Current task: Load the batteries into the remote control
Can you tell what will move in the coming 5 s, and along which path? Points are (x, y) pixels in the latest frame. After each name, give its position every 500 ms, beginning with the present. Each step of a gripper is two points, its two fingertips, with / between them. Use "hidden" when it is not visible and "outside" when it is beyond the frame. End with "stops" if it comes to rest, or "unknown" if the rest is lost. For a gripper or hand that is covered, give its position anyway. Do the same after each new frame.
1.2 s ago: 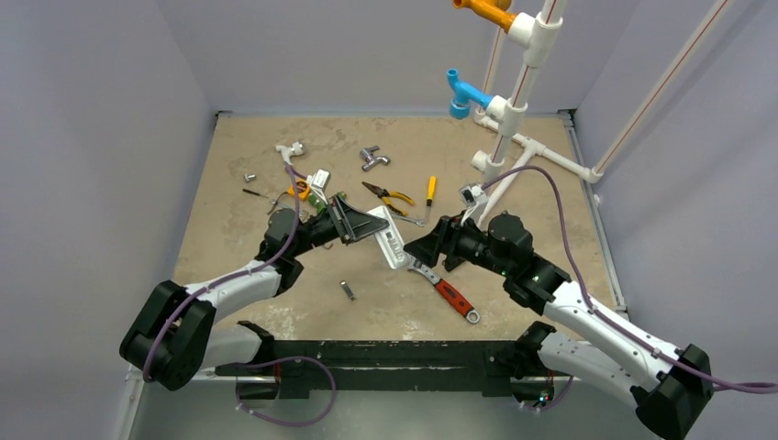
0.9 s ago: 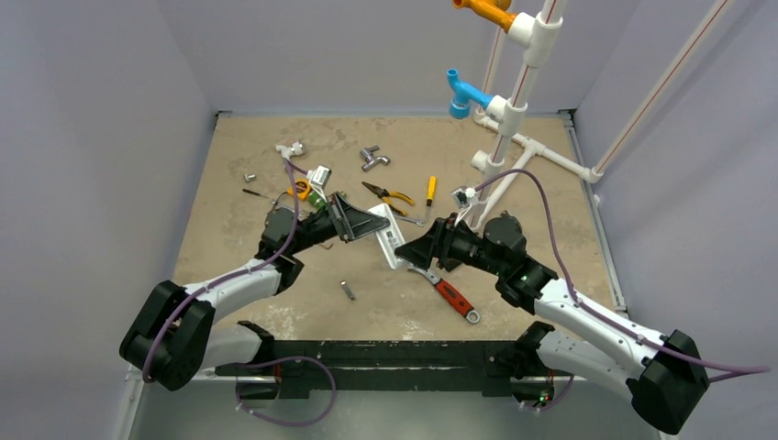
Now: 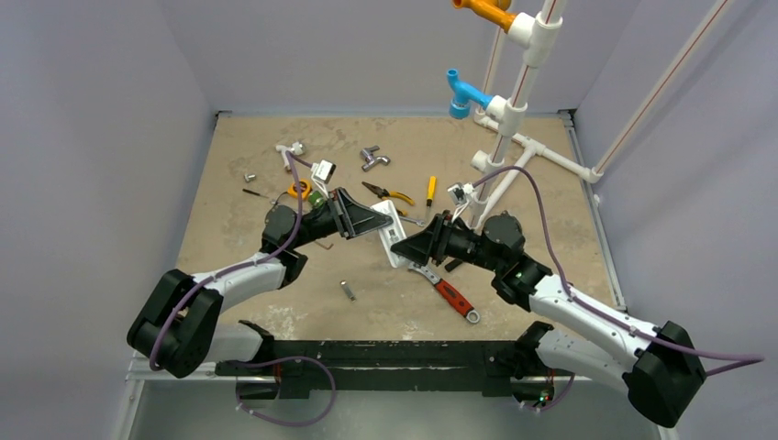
white remote control: (390, 233) (391, 233) (401, 233) (379, 254) hidden hidden hidden (377, 282) (376, 280) (377, 275) (382, 258)
robot's left gripper: (392, 217)/(392, 217) (390, 216)/(390, 217) (368, 207)/(385, 204) (309, 220)/(342, 209) (291, 227)/(326, 214) (294, 226)/(329, 214) stops
robot's right gripper: (392, 246)/(399, 243) (393, 244)/(395, 243) (406, 240)/(410, 239) (386, 269)/(392, 265) (393, 281)/(398, 275) (382, 293)/(393, 280) (369, 287)/(387, 267) (371, 285)/(394, 269) (372, 293)/(392, 280) (373, 284)/(387, 275) (371, 270)/(393, 258)

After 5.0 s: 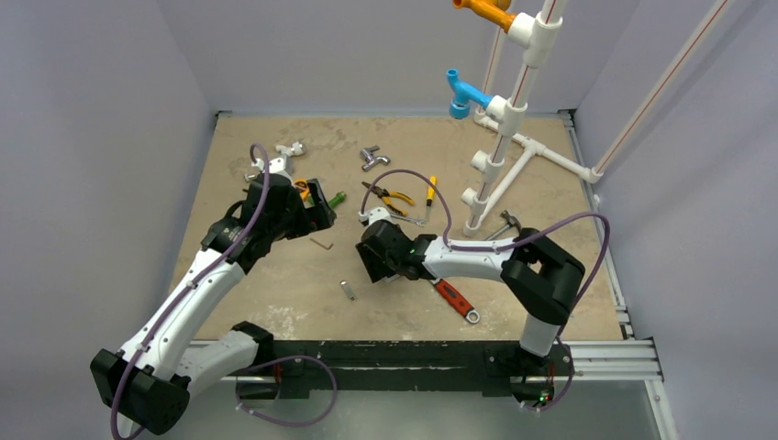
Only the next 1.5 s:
robot's right gripper: (372, 270)/(393, 258) (380, 248)/(406, 236) (442, 250)/(468, 246) (427, 252)/(452, 247)

